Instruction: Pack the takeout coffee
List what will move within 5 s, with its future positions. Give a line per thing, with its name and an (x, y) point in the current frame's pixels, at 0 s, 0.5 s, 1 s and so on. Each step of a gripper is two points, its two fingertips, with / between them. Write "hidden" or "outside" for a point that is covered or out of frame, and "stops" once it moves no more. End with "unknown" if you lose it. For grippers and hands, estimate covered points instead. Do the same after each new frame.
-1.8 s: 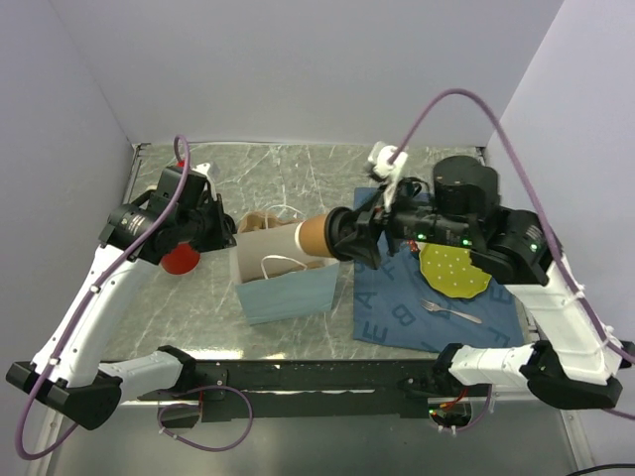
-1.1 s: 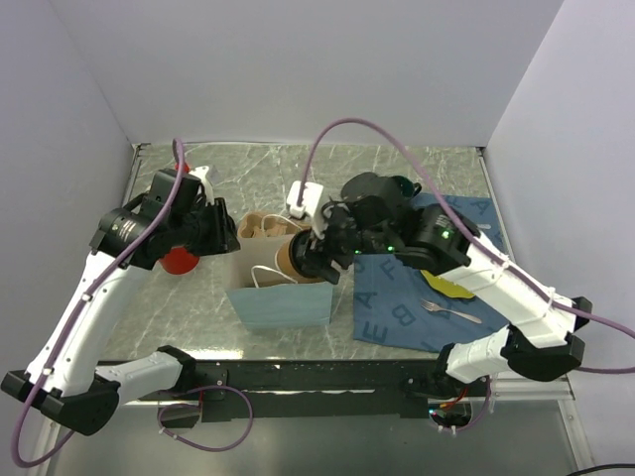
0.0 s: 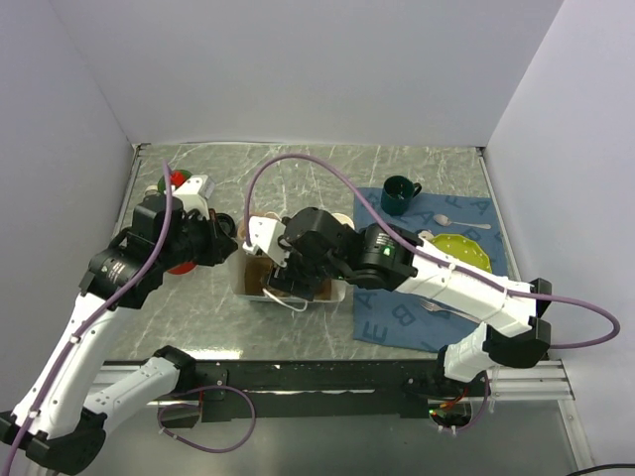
light blue paper bag: (290, 270) (286, 280) (286, 291) (290, 298) (290, 298) (291, 300) (292, 301) (294, 298) stops
robot's left gripper: (236, 245)/(236, 245) (232, 256)/(246, 257) (223, 284)/(242, 282) (233, 287)/(250, 284) (235, 294)/(238, 294) (242, 303)/(242, 303) (242, 304)/(242, 304) (243, 302)/(243, 302) stops
robot's right gripper: (287, 282)/(297, 249) (298, 311)/(302, 279) (302, 316)/(309, 284) (308, 322)/(315, 290) (307, 322)/(315, 290) (302, 325)/(306, 294) (301, 317)/(306, 287) (312, 307)/(317, 277) (315, 298)/(322, 269) (314, 297)/(319, 268) (315, 300)/(316, 271)

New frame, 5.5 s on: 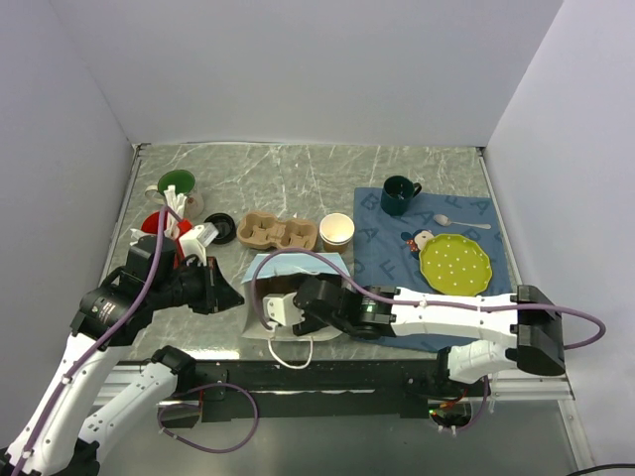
light blue paper bag: (295, 296) (294, 295) (295, 295) (295, 295) (293, 295) (283, 295) stops
robot's left gripper: (243, 299)/(243, 299) (243, 300)/(243, 300) (244, 298)/(244, 298) (245, 297)/(245, 297) (239, 292)/(239, 292) (230, 296)/(230, 296) (230, 295)/(230, 295) (230, 296)/(230, 296) (233, 298)/(233, 298) (236, 302)/(236, 302) (236, 303)/(236, 303)
robot's right gripper: (314, 303)/(311, 275) (313, 300)/(309, 272) (318, 300)/(312, 272) (320, 302)/(313, 275) (316, 300)/(309, 273) (311, 300)/(303, 273) (307, 298)/(301, 271) (307, 296)/(303, 269) (306, 296)/(301, 269) stops

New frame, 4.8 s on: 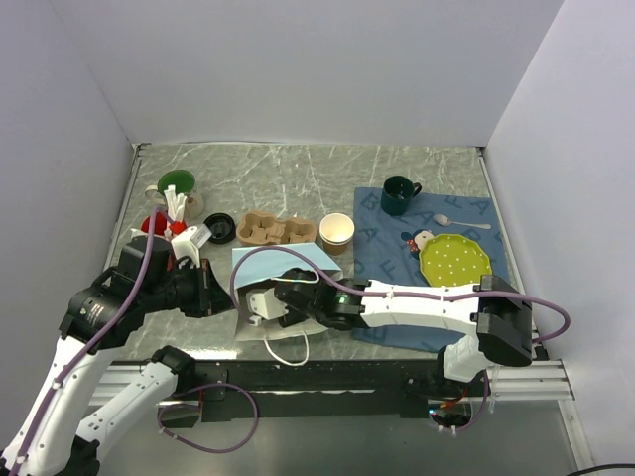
light blue paper bag: (284, 291) (284, 291) (283, 290) (282, 289) (288, 291) (292, 292) (294, 290) (296, 289) (296, 289) (298, 293) (296, 297)
robot's left gripper: (236, 303)/(236, 303) (236, 303)/(236, 303) (237, 303)/(237, 303) (238, 302)/(238, 302) (239, 298)/(239, 298) (240, 294)/(240, 294) stops
robot's right gripper: (302, 293)/(298, 267) (302, 294)/(298, 267) (299, 291)/(295, 264) (297, 293)/(295, 259) (305, 295)/(303, 261) (310, 296)/(308, 265) (309, 295)/(308, 264) (308, 296)/(306, 266) (306, 294)/(305, 266) (309, 310)/(305, 283) (304, 315)/(300, 291)

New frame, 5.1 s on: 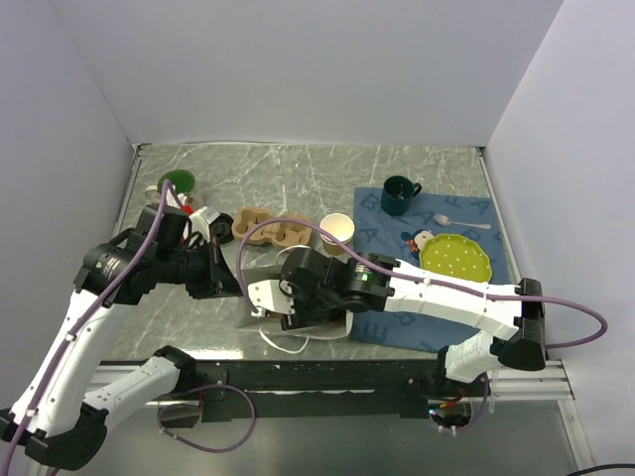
light blue paper bag: (295, 297) (294, 291) (296, 282) (299, 272) stops
robot's left gripper: (244, 291)/(244, 291) (241, 285)/(241, 285) (244, 282)/(244, 282) (243, 274)/(247, 273) (239, 267)/(249, 263) (247, 258)/(247, 258) (248, 259)/(248, 259) (246, 261)/(246, 261) (245, 265)/(245, 265) (246, 265)/(246, 265) (248, 254)/(248, 254)
robot's right gripper: (303, 316)/(300, 293) (296, 323)/(293, 301) (288, 307)/(287, 287) (288, 298)/(288, 278) (286, 294)/(286, 275) (284, 301)/(285, 276) (283, 308)/(281, 280) (280, 300)/(278, 283) (274, 292)/(274, 278) (272, 277)/(274, 266) (274, 277)/(275, 266)

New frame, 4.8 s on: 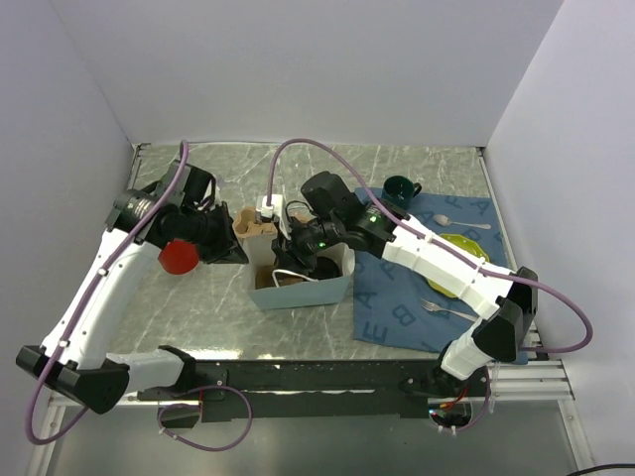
white wrapped straw: hidden hidden hidden (173, 216) (173, 216) (173, 216) hidden hidden (169, 218) (161, 214) (163, 194)
robot's left gripper: (247, 260)/(247, 260) (244, 252)/(248, 250) (239, 245)/(247, 242) (218, 224)/(243, 213) (156, 200)/(192, 178) (152, 222)/(179, 205) (160, 244)/(180, 231) (162, 241)/(177, 232) (159, 227)/(159, 227) (140, 213)/(140, 213) (140, 214)/(140, 214)
robot's right gripper: (273, 277)/(274, 265) (277, 270)/(278, 261) (272, 242)/(275, 233) (272, 215)/(278, 202) (353, 181)/(393, 165) (383, 230)/(420, 216) (377, 232)/(414, 214) (379, 235)/(416, 215) (380, 237)/(416, 216) (374, 234)/(409, 212) (372, 228)/(408, 204)

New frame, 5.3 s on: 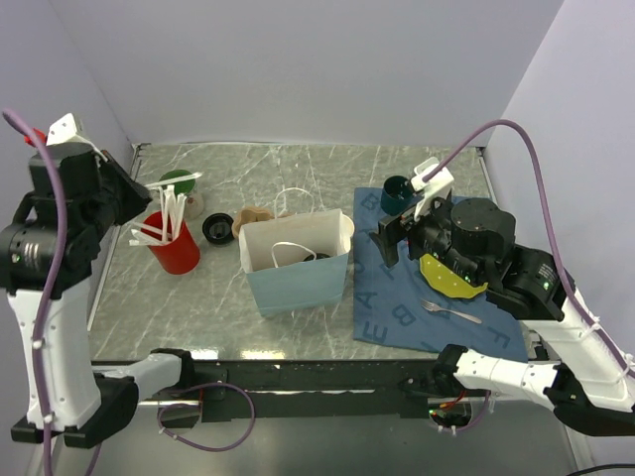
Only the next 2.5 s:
white wrapped straw: (165, 182) (218, 196) (259, 218) (276, 241) (262, 257) (261, 262)
robot's left gripper: (146, 189)/(146, 189) (209, 186)/(209, 186) (238, 213)/(238, 213) (234, 237)/(236, 236) (201, 211)/(231, 202) (218, 209)/(241, 206)
robot's right gripper: (372, 230)/(408, 206) (368, 228)/(404, 204) (364, 225)/(401, 203) (361, 218)/(398, 196) (355, 216)/(393, 196) (361, 214)/(399, 208)

